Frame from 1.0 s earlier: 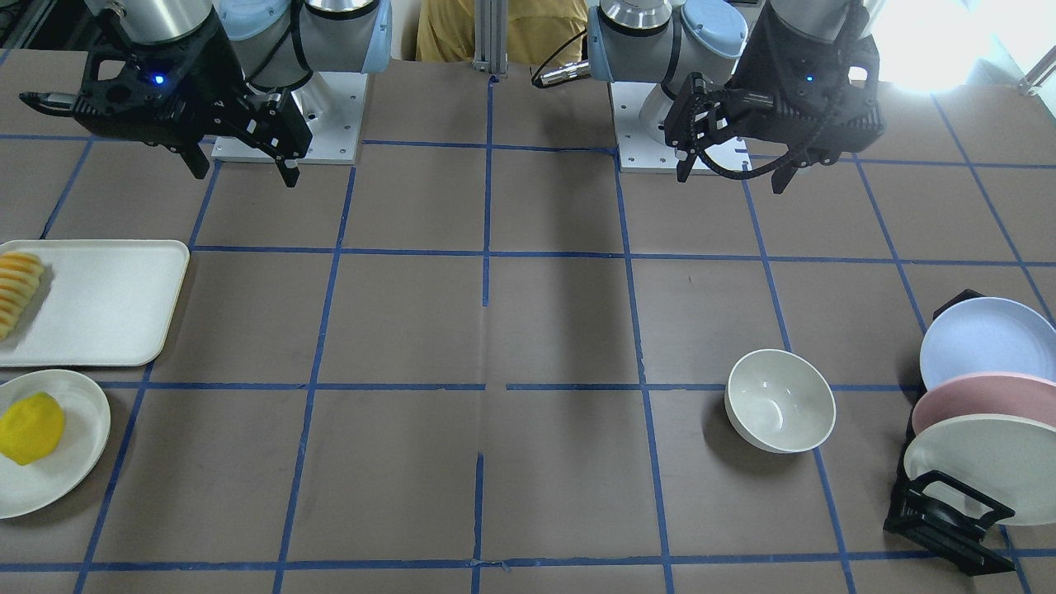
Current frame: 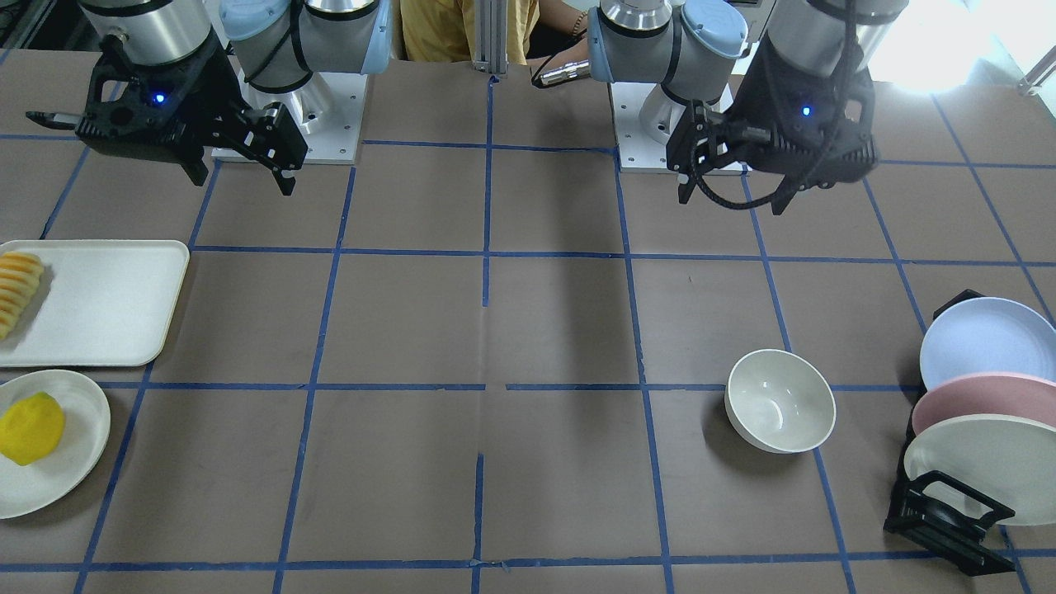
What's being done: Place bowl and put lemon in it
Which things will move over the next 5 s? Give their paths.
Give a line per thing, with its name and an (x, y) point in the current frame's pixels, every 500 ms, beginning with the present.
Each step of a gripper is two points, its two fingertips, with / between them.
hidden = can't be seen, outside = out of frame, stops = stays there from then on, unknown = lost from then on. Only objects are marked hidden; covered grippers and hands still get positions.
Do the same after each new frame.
white bowl: (780, 401) (780, 401) (780, 401) (779, 401) (778, 401) (772, 397) (764, 390) (634, 382) (525, 378) (492, 381) (487, 384)
yellow lemon: (30, 427) (30, 427) (30, 427) (29, 429) (28, 430) (29, 414) (30, 387) (81, 357) (141, 336) (205, 339) (261, 346)
robot's left gripper: (769, 246)/(688, 236) (818, 326)/(749, 321) (857, 369)/(794, 362) (846, 389)/(789, 381) (836, 404)/(783, 397) (808, 403)/(803, 402) (804, 393)/(804, 393) (700, 372)/(700, 372) (575, 378)/(575, 378) (533, 376)/(533, 376) (594, 392)/(551, 395)
robot's right gripper: (262, 217)/(185, 203) (116, 301)/(42, 291) (49, 370)/outside (54, 401)/outside (56, 419)/outside (62, 418)/(6, 420) (65, 376)/(19, 375) (105, 342)/(56, 341) (171, 322)/(121, 322) (238, 323)/(190, 322) (290, 331)/(243, 330)

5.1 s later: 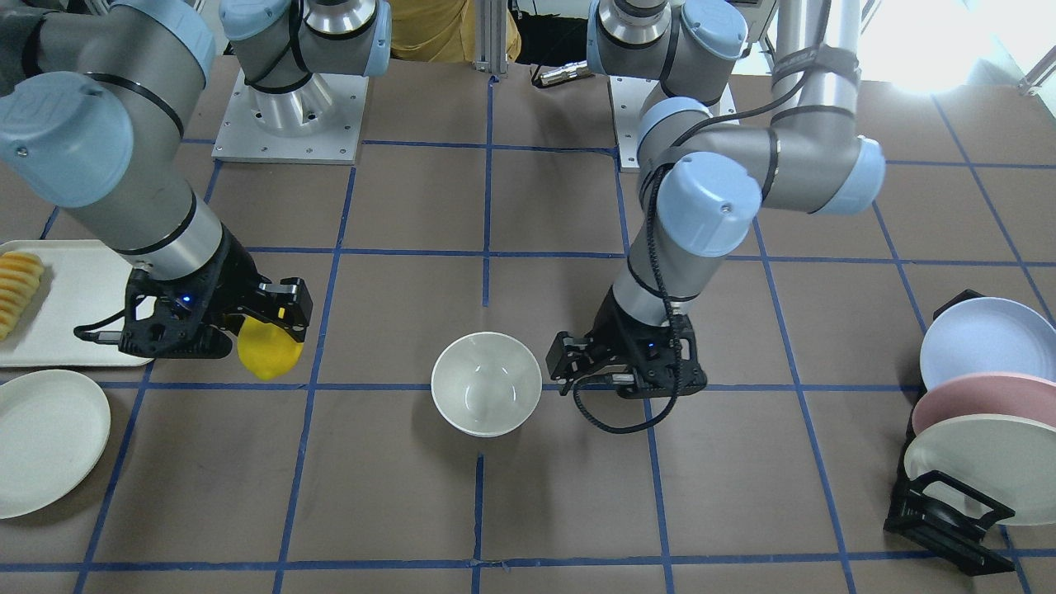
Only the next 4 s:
yellow lemon: (269, 346) (392, 375) (455, 392) (484, 395) (487, 387) stops
robot's left gripper: (612, 385)/(561, 388) (747, 308)/(675, 300) (783, 244)/(705, 237) (768, 210)/(688, 203) (753, 196)/(671, 188) (764, 181)/(680, 174) (780, 180)/(693, 174) (775, 188)/(689, 181) (779, 197)/(690, 187)
robot's right gripper: (299, 333)/(252, 333) (415, 360)/(369, 359) (491, 391)/(449, 387) (502, 386)/(462, 380) (505, 370)/(467, 365) (506, 370)/(468, 365) (513, 371)/(453, 363) (440, 352)/(370, 342) (303, 249)/(224, 241)

